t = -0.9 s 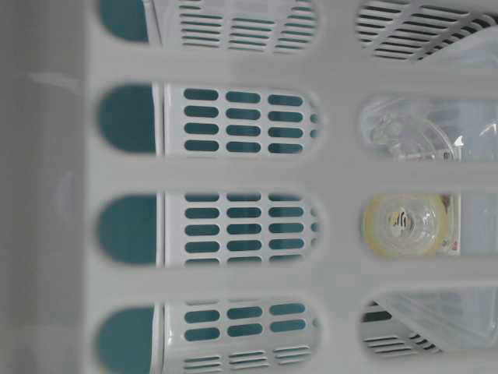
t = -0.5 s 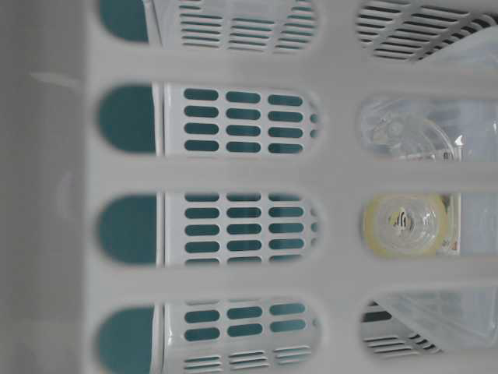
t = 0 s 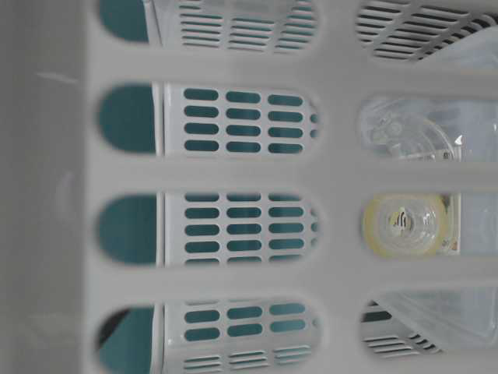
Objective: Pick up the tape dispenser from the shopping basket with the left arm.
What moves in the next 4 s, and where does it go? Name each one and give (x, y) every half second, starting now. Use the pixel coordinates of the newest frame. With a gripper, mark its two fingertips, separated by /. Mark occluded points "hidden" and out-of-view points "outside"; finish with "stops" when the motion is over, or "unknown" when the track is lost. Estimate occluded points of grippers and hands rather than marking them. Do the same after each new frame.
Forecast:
clear tape dispenser: (408, 191) (408, 191) (388, 189) (301, 183) hidden hidden hidden hidden (117, 179)
gripper: (132, 302)/(117, 296) (267, 235)/(259, 219) (357, 229)/(341, 213) (321, 235)/(300, 218) outside outside outside outside (118, 206)/(109, 204)

